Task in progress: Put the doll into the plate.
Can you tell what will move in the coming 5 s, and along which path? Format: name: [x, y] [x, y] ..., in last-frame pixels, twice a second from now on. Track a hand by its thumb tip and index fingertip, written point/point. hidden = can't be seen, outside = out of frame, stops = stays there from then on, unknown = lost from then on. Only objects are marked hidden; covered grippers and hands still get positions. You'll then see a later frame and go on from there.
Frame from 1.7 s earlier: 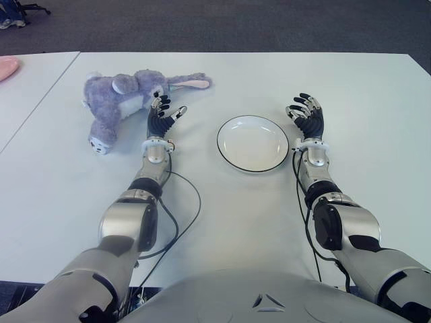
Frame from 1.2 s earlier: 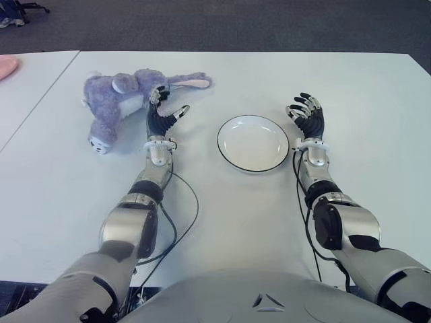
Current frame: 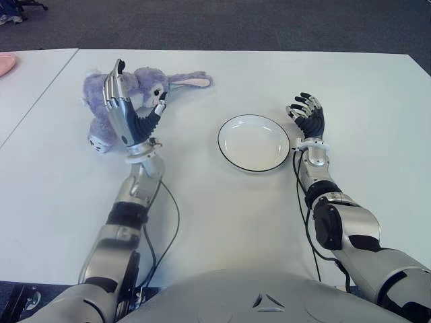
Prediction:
purple plush rabbit doll: [131, 99] [131, 99] [131, 99] [131, 99] [131, 99] [133, 100] [137, 102] [148, 104] [152, 104] [154, 101] [153, 99]
left robot hand: [166, 93]/[121, 61] [154, 77]/[108, 36] [145, 77]/[101, 35] [138, 89]/[98, 50] [131, 100]/[95, 65] [131, 111]/[98, 79] [136, 122]/[105, 91] [151, 128]/[121, 98] [154, 129]/[127, 99] [148, 122]/[127, 96] [147, 122]/[128, 94]

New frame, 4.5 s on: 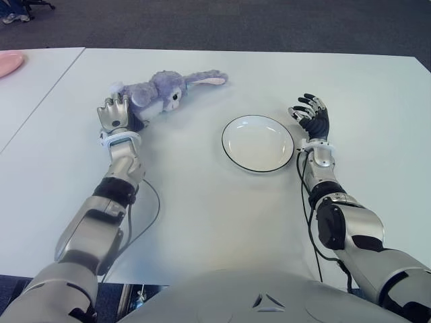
purple plush rabbit doll: [154, 101] [153, 99] [153, 98] [152, 96] [178, 110] [198, 109] [205, 105] [206, 103] [219, 103] [250, 107] [272, 110]
left robot hand: [148, 122]/[127, 96] [147, 122]/[128, 94] [145, 121]/[128, 93] [143, 120]/[129, 92] [161, 129]/[149, 102] [173, 127]/[164, 97] [177, 123]/[170, 89] [176, 122]/[170, 85] [185, 120]/[181, 83] [208, 120]/[207, 83] [224, 119]/[226, 84]

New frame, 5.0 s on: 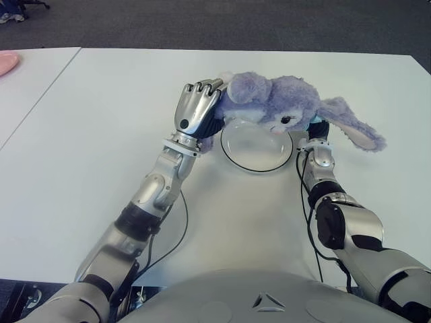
purple plush rabbit doll: [272, 110] [282, 120] [280, 122] [280, 123] [280, 124] [280, 125] [278, 126] [276, 128] stops
left robot hand: [224, 119]/[226, 84] [235, 128]/[238, 92] [238, 129]/[241, 98] [242, 131]/[241, 99] [245, 133]/[240, 99] [247, 135]/[240, 100] [246, 138]/[240, 98] [243, 141]/[239, 99] [230, 135]/[231, 90] [215, 127]/[219, 79] [196, 115]/[199, 63]

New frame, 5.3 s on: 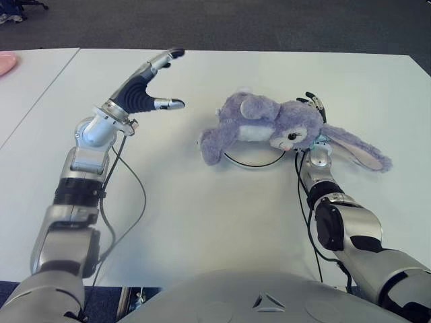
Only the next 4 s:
left robot hand: [185, 104]/[184, 51] [175, 83]/[161, 48] [184, 95]/[164, 74] [187, 104]/[166, 90] [182, 102]/[161, 89] [182, 104]/[161, 90] [184, 107]/[160, 91] stops

